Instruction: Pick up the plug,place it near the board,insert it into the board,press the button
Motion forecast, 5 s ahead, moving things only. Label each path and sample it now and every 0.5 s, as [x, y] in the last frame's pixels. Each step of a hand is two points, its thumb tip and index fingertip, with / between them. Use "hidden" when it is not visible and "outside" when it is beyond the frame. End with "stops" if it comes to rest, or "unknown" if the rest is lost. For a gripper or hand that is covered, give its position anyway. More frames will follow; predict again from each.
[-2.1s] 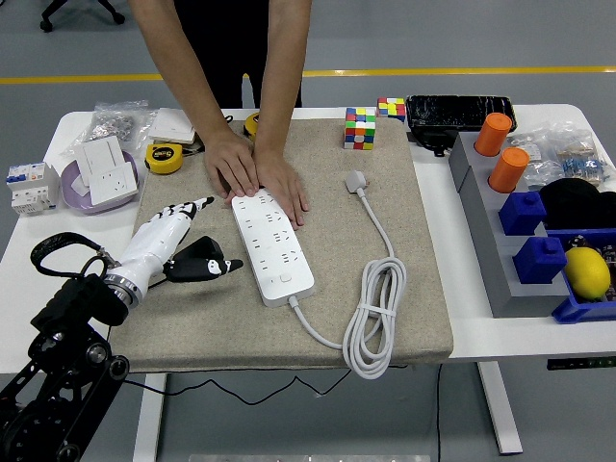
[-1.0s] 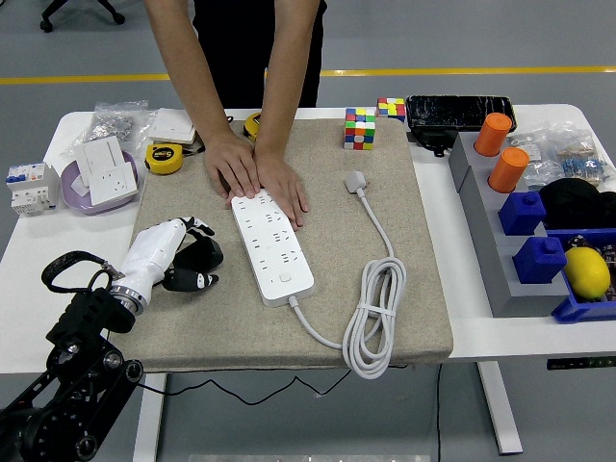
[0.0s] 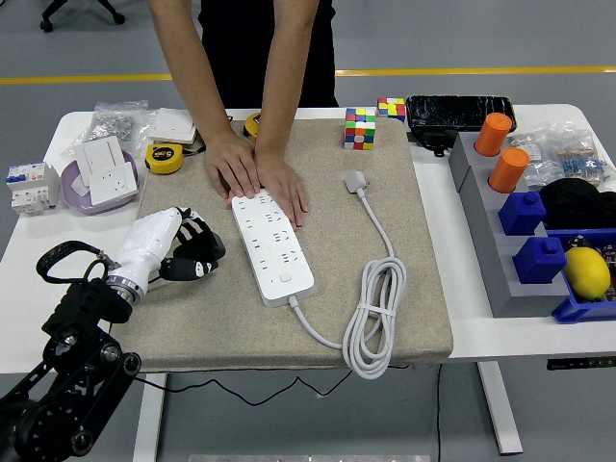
black power adapter plug: [200, 252] [229, 242] [240, 243] [236, 243] [236, 246] stops
white and black robot hand: [216, 265]/[214, 245] [242, 256]/[243, 229] [250, 258]/[256, 235] [248, 258]/[253, 237] [248, 261]/[254, 238] [250, 264]/[255, 237] [252, 265]/[257, 221] [266, 260]/[268, 197] [281, 241]/[276, 187] [237, 208]/[248, 188] [212, 227]/[203, 205]

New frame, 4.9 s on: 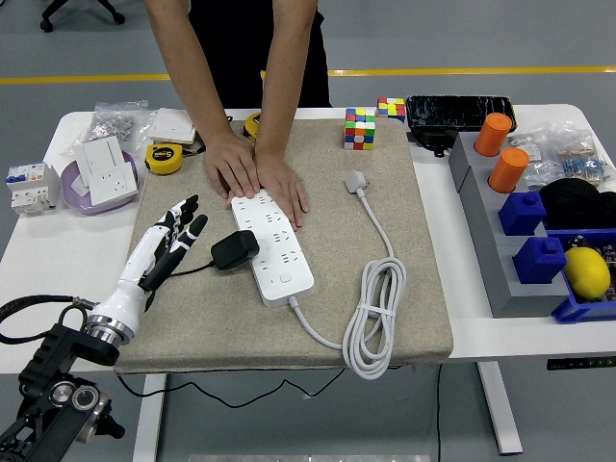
white and black robot hand: [204, 218]/[196, 198] [246, 264]/[230, 230] [267, 274]/[243, 243] [280, 270]/[263, 236] [292, 275]/[274, 234] [294, 270]/[273, 225] [287, 274]/[263, 230] [296, 281]/[274, 236] [302, 279]/[281, 233] [317, 281]/[298, 230] [317, 315]/[312, 271]

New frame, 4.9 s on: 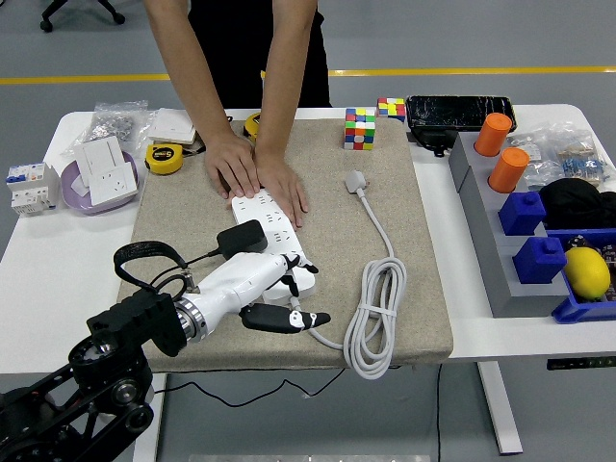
white and black robot hand: [328, 318]/[317, 270] [273, 305]/[293, 274] [269, 302]/[288, 274] [267, 310]/[287, 277] [264, 304]/[283, 271] [278, 201]/[271, 169] [241, 194]/[237, 154] [273, 236]/[267, 182] [291, 281]/[304, 244] [270, 296]/[285, 270] [273, 297]/[288, 276]

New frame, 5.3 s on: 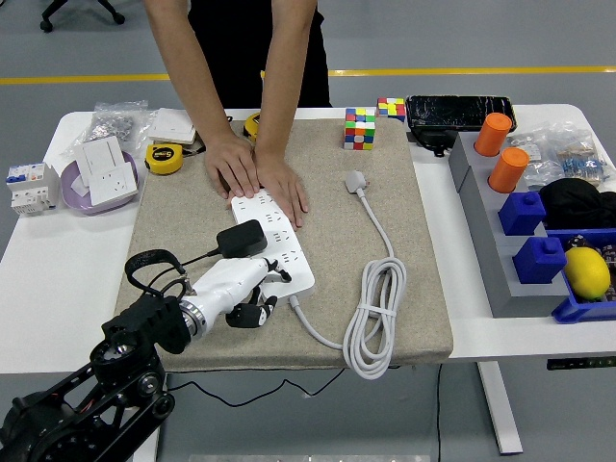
white and black robot hand: [274, 298]/[290, 280] [278, 296]/[292, 278] [280, 293]/[294, 274] [276, 293]/[291, 276] [274, 294]/[289, 279] [272, 295]/[289, 279] [270, 258]/[284, 242] [278, 216]/[280, 191] [298, 238]/[275, 183] [286, 275]/[278, 207] [272, 269]/[269, 214]

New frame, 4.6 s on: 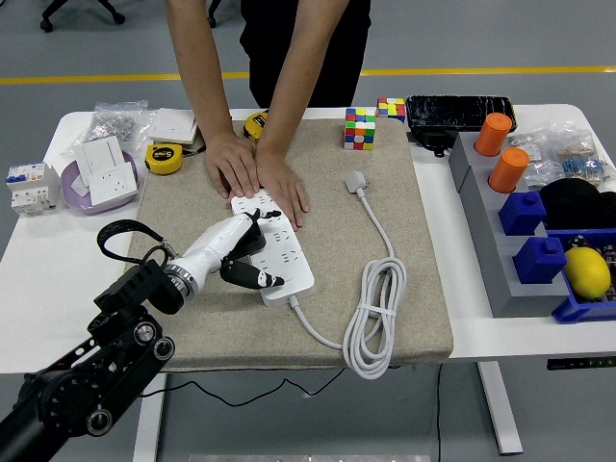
black power adapter plug: [242, 240] [240, 240] [237, 243] [238, 236] [192, 227] [195, 241] [198, 252] stops
white and black robot hand: [282, 282]/[279, 214] [270, 265]/[267, 214] [252, 253]/[253, 236] [255, 245]/[254, 226] [209, 235]/[205, 217] [213, 203]/[204, 185] [196, 174]/[192, 161] [110, 166]/[142, 169] [91, 184]/[129, 189] [96, 184]/[135, 190] [97, 181]/[138, 189]
human hand on the left: [253, 167]/[257, 191] [253, 167]/[257, 191] [252, 167]/[256, 191] [252, 167]/[256, 191] [252, 167]/[256, 191] [252, 167]/[256, 191] [251, 149]/[255, 171] [247, 77]/[252, 94] outside outside outside
human hand on the right: [228, 202]/[295, 229] [228, 202]/[295, 229] [227, 202]/[294, 229] [227, 202]/[294, 229] [227, 202]/[294, 229] [227, 202]/[294, 229] [239, 181]/[295, 205] [287, 94]/[302, 109] outside outside outside

